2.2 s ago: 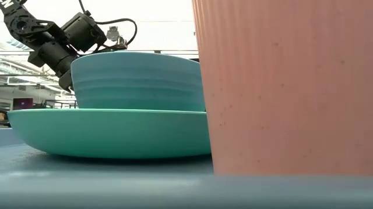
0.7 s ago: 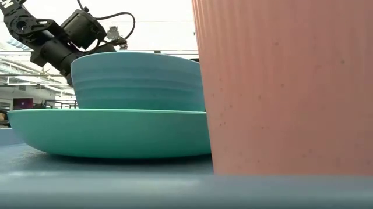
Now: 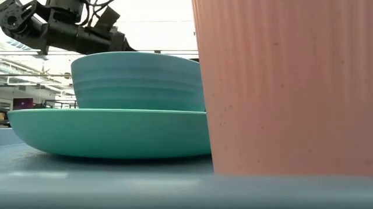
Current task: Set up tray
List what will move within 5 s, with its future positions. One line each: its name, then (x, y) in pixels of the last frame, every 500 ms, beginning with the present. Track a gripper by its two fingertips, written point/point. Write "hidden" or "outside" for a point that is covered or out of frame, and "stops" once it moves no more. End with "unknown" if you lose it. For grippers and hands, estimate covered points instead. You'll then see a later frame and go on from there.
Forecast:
orange-handled fork: hidden hidden (173, 27) (170, 23) (169, 21) (169, 20) (165, 20) (160, 22) (154, 30) (150, 48) (146, 63)
robot's left gripper: (147, 58)/(149, 58) (149, 42)/(151, 42) (154, 49)/(160, 50) (162, 46)/(171, 47) (165, 40)/(176, 41) (168, 43)/(172, 44) (169, 45)/(170, 45) (163, 53)/(163, 53) (153, 64)/(153, 64) (133, 88)/(132, 88) (115, 100)/(115, 100)
robot's right gripper: (210, 45)/(210, 45) (199, 31)/(199, 31) (171, 11)/(171, 11) (171, 9)/(171, 9) (170, 11)/(170, 11) (170, 12)/(170, 12) (169, 14)/(169, 14) (163, 22)/(163, 22) (166, 32)/(167, 34) (174, 42)/(177, 44) (173, 40)/(176, 42)

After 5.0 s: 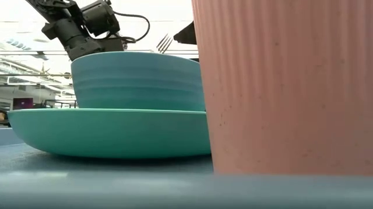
robot's left gripper: (115, 100)/(115, 100) (114, 102)/(114, 102) (117, 104)/(117, 104) (119, 105)/(119, 104) (120, 104)/(120, 104) (119, 105)/(119, 104) (121, 103)/(121, 103) (121, 104)/(120, 103) (119, 104)/(119, 103) (111, 109)/(110, 108) (94, 115)/(93, 114)
robot's right gripper: (173, 40)/(176, 42) (171, 36)/(173, 41) (167, 37)/(170, 42) (169, 41)/(171, 45) (167, 46)/(169, 50) (167, 47)/(167, 48) (169, 51)/(169, 52) (173, 60)/(173, 60) (174, 63)/(174, 63) stops

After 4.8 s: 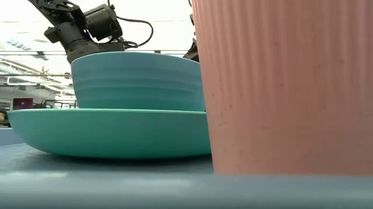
robot's left gripper: (108, 109)/(107, 108) (97, 115)/(97, 115) (109, 91)/(110, 93) (112, 61)/(113, 64) (116, 41)/(116, 44) (121, 40)/(121, 46) (124, 41)/(122, 52) (126, 45)/(125, 53) (126, 47)/(126, 50) (127, 48)/(127, 48) (123, 64)/(123, 64)
robot's right gripper: (175, 65)/(175, 65) (175, 65)/(175, 65) (186, 73)/(186, 73) (190, 70)/(190, 70) (193, 74)/(193, 74) (193, 75)/(193, 75) (193, 74)/(193, 74) (192, 72)/(192, 72) (192, 72)/(192, 72) (191, 71)/(191, 71) (195, 77)/(195, 77)

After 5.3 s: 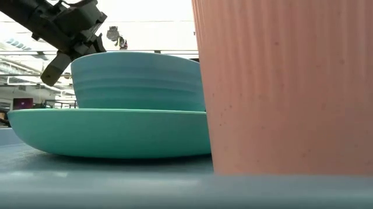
robot's left gripper: (121, 70)/(121, 71) (121, 82)/(121, 83) (121, 100)/(121, 101) (121, 105)/(121, 105) (121, 107)/(121, 107) (122, 106)/(122, 106) (122, 105)/(122, 106) (122, 105)/(122, 106) (123, 105)/(122, 106) (123, 105)/(122, 107) (120, 114)/(119, 115)
robot's right gripper: (195, 80)/(195, 80) (198, 89)/(198, 89) (201, 94)/(201, 94) (204, 99)/(204, 99) (205, 105)/(205, 105) (199, 99)/(199, 99) (199, 99)/(199, 99) (198, 98)/(198, 98) (197, 96)/(199, 99) (195, 94)/(198, 98) (195, 94)/(198, 98)

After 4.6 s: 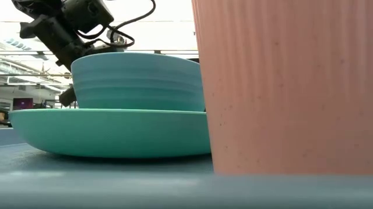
robot's left gripper: (123, 106)/(123, 107) (121, 114)/(119, 115) (118, 122)/(116, 123) (116, 136)/(114, 137) (117, 135)/(116, 136) (120, 134)/(119, 134) (120, 134)/(119, 134) (122, 133)/(121, 133) stops
robot's right gripper: (195, 94)/(198, 98) (195, 94)/(198, 98) (196, 94)/(199, 98) (202, 101)/(203, 104) (210, 109)/(210, 111) (206, 125)/(205, 127) (205, 121)/(203, 122) (206, 119)/(204, 120) (207, 120)/(204, 121) (206, 129)/(203, 130) (204, 129)/(202, 129)

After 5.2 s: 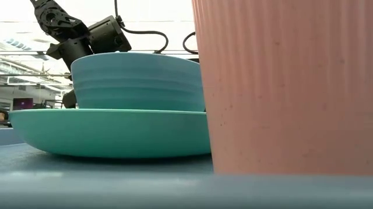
robot's left gripper: (124, 132)/(123, 132) (124, 132)/(123, 132) (125, 131)/(124, 132) (124, 131)/(123, 132) (128, 129)/(127, 129) (130, 140)/(129, 140) (133, 137)/(132, 138) (134, 136)/(134, 136) stops
robot's right gripper: (205, 131)/(203, 130) (203, 129)/(202, 129) (202, 128)/(201, 127) (198, 124)/(198, 123) (200, 119)/(198, 119) (201, 120)/(199, 121) (204, 124)/(203, 124) (197, 116)/(196, 117) (197, 123)/(196, 124) (188, 132)/(188, 131) (178, 130)/(177, 128)

